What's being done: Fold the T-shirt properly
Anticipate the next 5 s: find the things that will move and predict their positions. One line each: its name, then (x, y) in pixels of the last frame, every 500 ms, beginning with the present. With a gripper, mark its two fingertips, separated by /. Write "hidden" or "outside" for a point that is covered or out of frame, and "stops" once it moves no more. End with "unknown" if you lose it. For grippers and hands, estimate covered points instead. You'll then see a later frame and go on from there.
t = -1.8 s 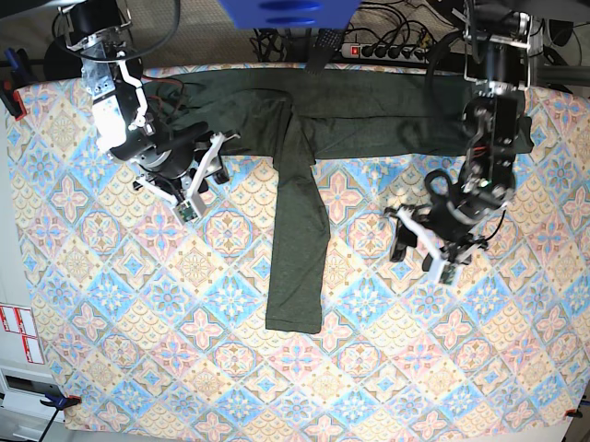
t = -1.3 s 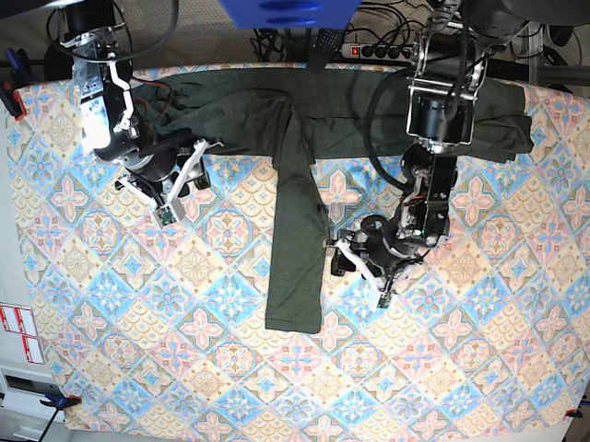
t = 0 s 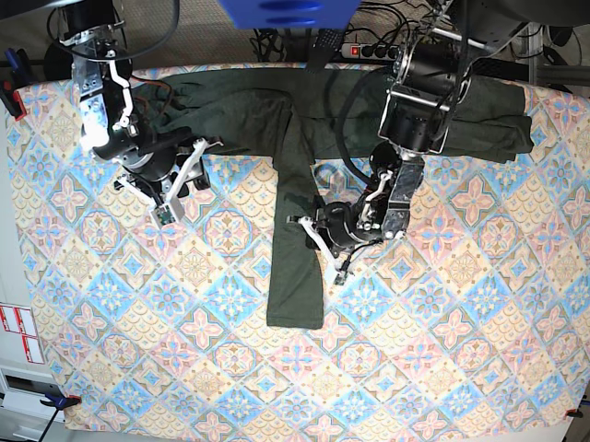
dark green long-sleeved T-shirt: (323, 136) (327, 129) (331, 122) (333, 117) (332, 114) stops
robot's left gripper: (295, 234)/(293, 233) (348, 231)/(346, 230) (393, 199)/(391, 199) (430, 146)/(428, 146) (478, 122)/(476, 122) (489, 107)/(487, 108) (501, 91)/(484, 101) (556, 116)/(538, 124) (529, 121)/(507, 123) (532, 125)/(493, 126) (498, 121)/(460, 119)
robot's right gripper: (205, 171)/(188, 178) (189, 165)/(172, 170) stops

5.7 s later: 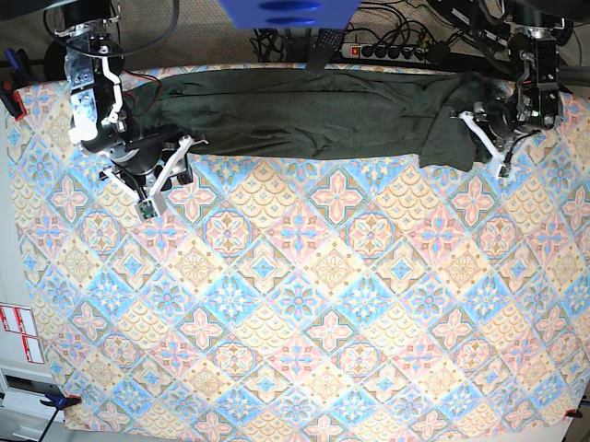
dark green long-sleeved T-shirt: (323, 114) (326, 118) (323, 121) (295, 120) (279, 119) (277, 119) (277, 119) (277, 119) (277, 119) (285, 119) (288, 119)
robot's left gripper: (456, 124)/(449, 123) (499, 149)/(495, 149) (480, 150)/(475, 150) (391, 145)/(386, 144) (339, 141)/(333, 140) (352, 140)/(322, 129) (438, 142)/(408, 134) (413, 129)/(386, 120) stops
robot's right gripper: (190, 166)/(173, 171) (189, 166)/(172, 171) (189, 166)/(172, 171) (146, 179)/(129, 183) (125, 186)/(108, 189) (125, 186)/(108, 189) (123, 155)/(106, 158) (133, 126)/(112, 130) (145, 107)/(125, 107) (187, 102)/(167, 106) (199, 102)/(180, 104)

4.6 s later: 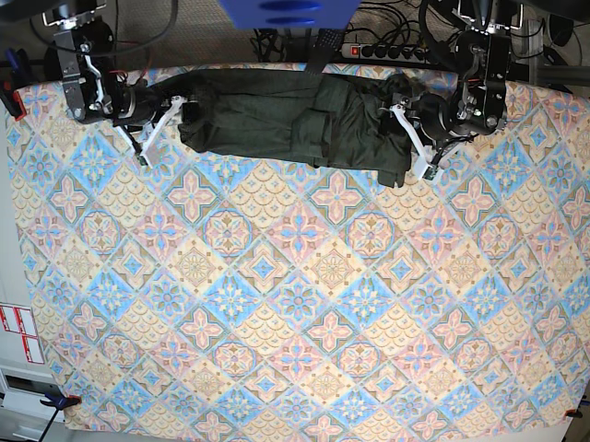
dark green long-sleeved T-shirt: (288, 119) (288, 119) (289, 119) (279, 123) (267, 143) (254, 163) (267, 161) (281, 160) (296, 162) stops
robot's left gripper: (411, 130)/(384, 121) (412, 131)/(385, 121) (411, 131)/(384, 121) (398, 136)/(371, 127) (373, 158)/(345, 150) (376, 154)/(348, 146) (386, 153)/(358, 145) (386, 155)/(358, 147) (385, 156)/(357, 148) (384, 151)/(355, 140) (405, 160)/(375, 148)
robot's right gripper: (194, 103)/(174, 105) (205, 92)/(186, 95) (211, 107)/(200, 109) (170, 135)/(166, 135) (146, 177)/(142, 176) (176, 172)/(172, 172) (223, 197)/(218, 198) (280, 174)/(276, 177) (325, 174)/(320, 180) (292, 203)/(280, 212) (268, 173)/(257, 180)

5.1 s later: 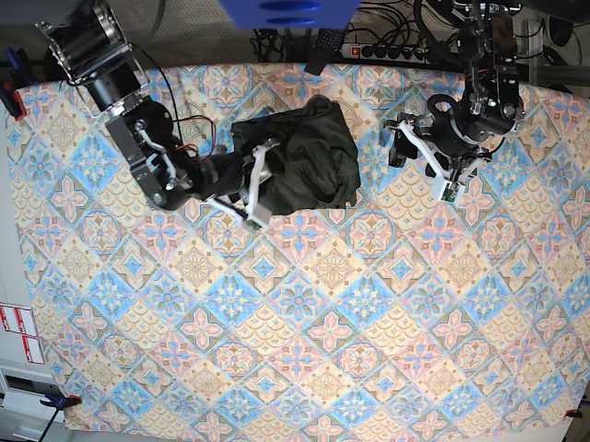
dark green long-sleeved T-shirt: (294, 158) (294, 158) (295, 159) (296, 159) (300, 157) (302, 155) (302, 155) (291, 159) (278, 169) (283, 179) (284, 178)
robot's left gripper: (420, 164)/(390, 154) (427, 169)/(396, 161) (434, 173)/(403, 166) (366, 166)/(336, 151) (352, 143)/(324, 128) (357, 132)/(329, 114) (335, 121)/(309, 104) (323, 130)/(315, 126) (318, 166)/(311, 160) (338, 205)/(331, 199) (343, 216)/(336, 210)
robot's right gripper: (279, 152)/(268, 160) (310, 130)/(301, 142) (333, 123)/(326, 136) (285, 206)/(273, 215) (303, 195)/(291, 202) (278, 199)/(267, 208) (275, 203)/(267, 210) (264, 195)/(259, 199) (236, 167)/(231, 171) (228, 151)/(223, 155) (224, 134)/(219, 138)

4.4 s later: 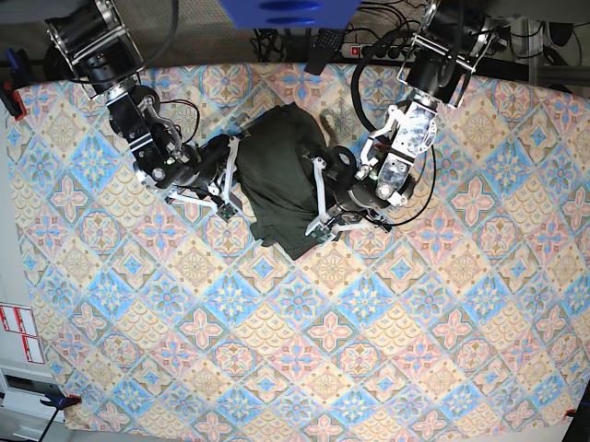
dark green long-sleeved T-shirt: (283, 180) (284, 179) (285, 178) (285, 178) (284, 179) (278, 186) (258, 194) (217, 204) (172, 212) (147, 216) (147, 215)
robot's left gripper: (335, 199)/(328, 193) (342, 217)/(335, 210) (390, 239)/(380, 235) (445, 194)/(436, 194) (442, 188)/(433, 188) (441, 190)/(432, 190) stops
robot's right gripper: (228, 155)/(223, 159) (228, 133)/(223, 137) (207, 159)/(201, 163) (297, 175)/(291, 180) (313, 157)/(308, 159) (309, 163)/(305, 165) (280, 178)/(276, 179) (232, 192)/(228, 194) (176, 207)/(172, 209) (171, 207)/(166, 209) (203, 202)/(198, 205)

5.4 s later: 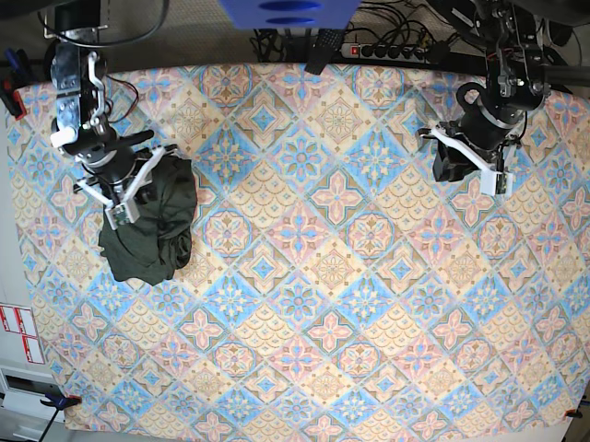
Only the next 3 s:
robot's left gripper: (441, 173)/(431, 172) (464, 111)/(458, 111) (460, 30)/(455, 29) (416, 1)/(415, 1) outside (379, 6)/(378, 6) (380, 23)/(379, 22)
robot's right gripper: (155, 186)/(149, 188) (126, 109)/(123, 110) (137, 20)/(134, 20) outside outside outside (242, 4)/(240, 3)

